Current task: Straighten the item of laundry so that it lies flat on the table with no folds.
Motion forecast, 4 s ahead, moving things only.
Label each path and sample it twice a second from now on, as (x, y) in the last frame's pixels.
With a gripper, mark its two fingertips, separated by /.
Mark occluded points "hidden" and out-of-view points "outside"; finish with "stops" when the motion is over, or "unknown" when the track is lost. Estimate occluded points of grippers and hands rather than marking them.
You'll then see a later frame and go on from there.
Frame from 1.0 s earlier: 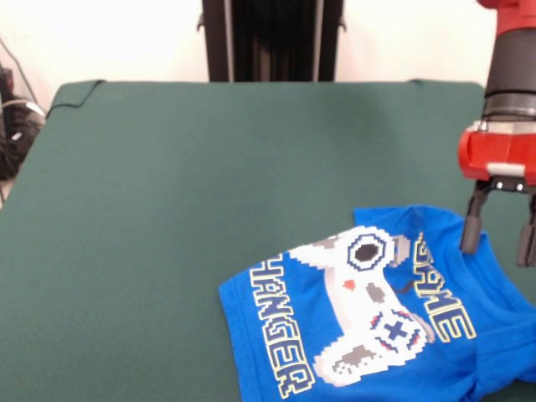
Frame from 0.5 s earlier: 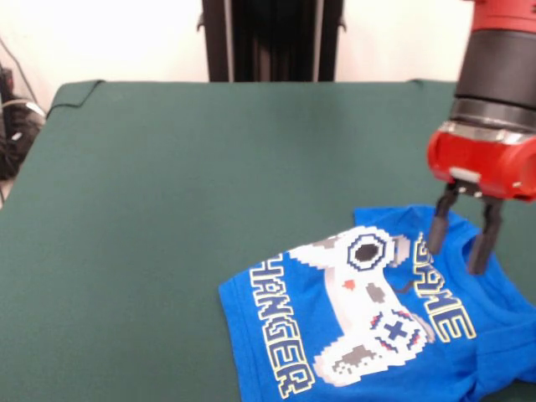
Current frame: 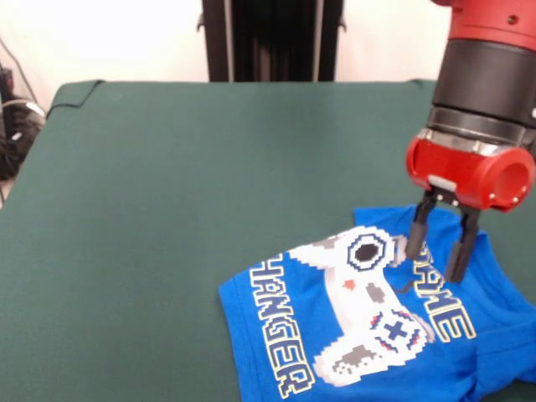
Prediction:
blue printed T-shirt: (381, 315) (381, 315) (381, 315) (381, 316) (384, 317) (391, 323) (398, 329) (405, 333) (405, 333)
gripper: (450, 278)/(420, 260) (515, 302)/(476, 285) outside/(524, 325) outside/(504, 351) outside/(517, 369) outside outside outside outside

